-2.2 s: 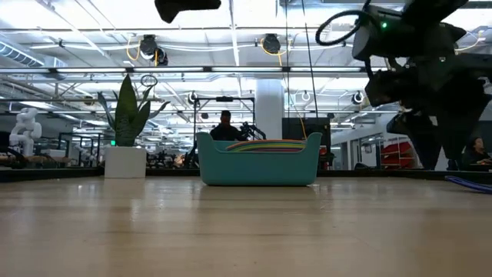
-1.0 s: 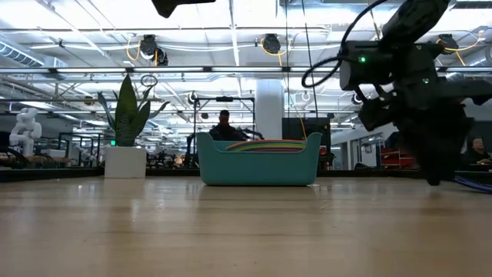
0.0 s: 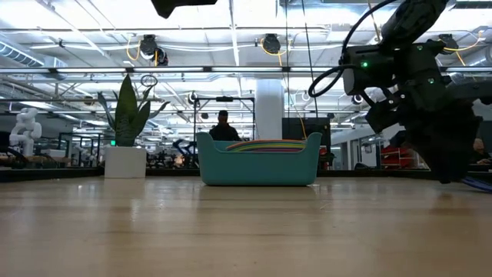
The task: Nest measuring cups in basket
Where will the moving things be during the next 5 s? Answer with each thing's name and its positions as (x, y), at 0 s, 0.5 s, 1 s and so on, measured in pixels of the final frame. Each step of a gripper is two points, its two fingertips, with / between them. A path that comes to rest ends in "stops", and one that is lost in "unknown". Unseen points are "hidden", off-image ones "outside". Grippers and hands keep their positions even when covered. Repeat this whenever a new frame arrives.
dark blue nested measuring cups: (488, 186) (489, 186) (490, 185) (488, 185) (489, 177) hidden hidden hidden hidden (235, 1) (214, 10)
robot's left gripper: outside (217, 1)/outside (217, 1)/outside (217, 2)/outside (216, 2)/outside (216, 2)/outside outside outside outside outside outside
robot's right gripper: (460, 169)/(447, 172) (482, 165)/(467, 169) (488, 166)/(472, 170) outside/(483, 179) outside (438, 115)/(438, 115) outside outside outside outside outside

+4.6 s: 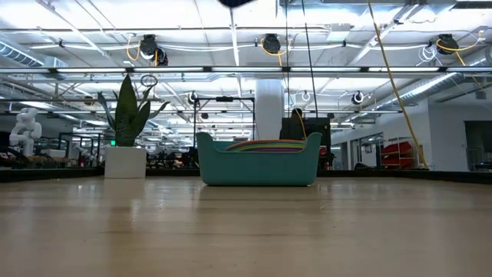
dark blue nested measuring cups: (235, 1) (209, 12) (197, 18) (188, 14) (178, 9) hidden hidden hidden hidden hidden (258, 3)
robot's left gripper: outside outside outside (214, 11)/(214, 11) (215, 1)/(215, 1) outside outside outside outside outside outside
robot's right gripper: outside outside (245, 3)/(245, 3) (236, 6)/(236, 6) outside outside outside outside outside outside (267, 16)/(267, 16)

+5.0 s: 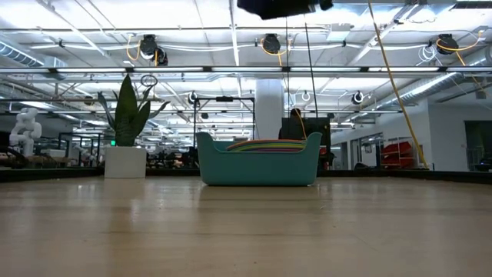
dark blue nested measuring cups: (258, 3) (252, 34) (254, 45) (254, 45) (253, 47) (253, 48) (256, 59) (262, 76) (268, 89) (275, 103) (277, 114)
robot's left gripper: outside outside (228, 4)/(232, 4) (228, 13)/(233, 14) (228, 20)/(233, 22) (230, 20)/(230, 21) (229, 27)/(229, 27) (234, 47)/(234, 47) (248, 73)/(248, 73) (255, 90)/(255, 91) (258, 92)/(258, 95)
robot's right gripper: (267, 16)/(267, 16) (279, 60)/(279, 60) (281, 71)/(281, 71) (281, 72)/(281, 72) (281, 73)/(281, 73) (281, 74)/(281, 74) (292, 71)/(293, 71) (321, 63)/(323, 64) (327, 80)/(328, 81) (322, 75)/(323, 77) (324, 71)/(325, 73)

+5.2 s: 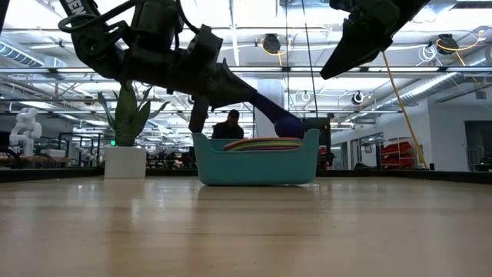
dark blue nested measuring cups: (275, 116) (268, 119) (261, 122) hidden hidden hidden hidden hidden hidden hidden hidden
teal plastic basket: (256, 160) (250, 160) (244, 161) (237, 161) (231, 161) stops
stack of multicoloured plates: (264, 150) (258, 150) (253, 151) (246, 150) (240, 150) stops
robot's left gripper: (257, 94)/(257, 98) (254, 102)/(253, 111) (249, 102)/(248, 111) (246, 107)/(244, 116) (238, 99)/(235, 107) (241, 89)/(239, 94) (243, 94)/(243, 100) (264, 126)/(260, 134) (255, 134)/(251, 142) (250, 134)/(247, 141) (254, 115)/(251, 122)
robot's right gripper: (324, 71)/(325, 73) (325, 71)/(326, 74) (325, 71)/(326, 74) (325, 72)/(326, 74) (325, 72)/(326, 74) (325, 72)/(326, 74) (326, 72)/(327, 74) (334, 71)/(334, 74) (339, 67)/(338, 71) stops

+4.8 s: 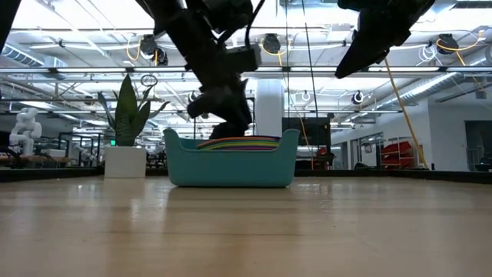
robot's left gripper: (250, 123)/(246, 129) (251, 123)/(248, 129) (248, 131)/(245, 134) (234, 143)/(234, 143) (232, 132)/(232, 133) (229, 123)/(229, 123) (224, 138)/(224, 138) (221, 142)/(221, 142) (221, 142)/(221, 142) (218, 103)/(218, 103) (193, 76)/(192, 76)
robot's right gripper: (339, 68)/(339, 71) (339, 68)/(339, 71) (340, 68)/(340, 71) (341, 68)/(340, 72) (342, 68)/(341, 72) (343, 70)/(342, 74) (344, 71)/(343, 74) (344, 71)/(343, 74) (343, 70)/(343, 74) (345, 70)/(344, 74) (333, 64)/(332, 64)

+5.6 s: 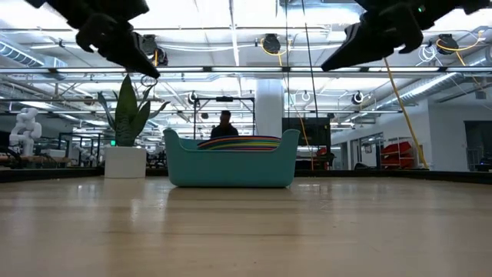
robot's left gripper: (159, 78)/(159, 78) (155, 82)/(155, 82) (158, 75)/(158, 75) (158, 75)/(158, 75) (159, 74)/(159, 74) (159, 73)/(159, 73) (159, 73)/(159, 73) (161, 70)/(161, 70) (161, 70)/(161, 70) (163, 52)/(163, 51) (157, 84)/(157, 84)
robot's right gripper: (325, 64)/(325, 64) (343, 48)/(343, 48) (360, 56)/(360, 56) (373, 46)/(373, 46) (382, 53)/(382, 53) (386, 60)/(386, 60) (391, 56)/(391, 56) (387, 72)/(387, 72) stops

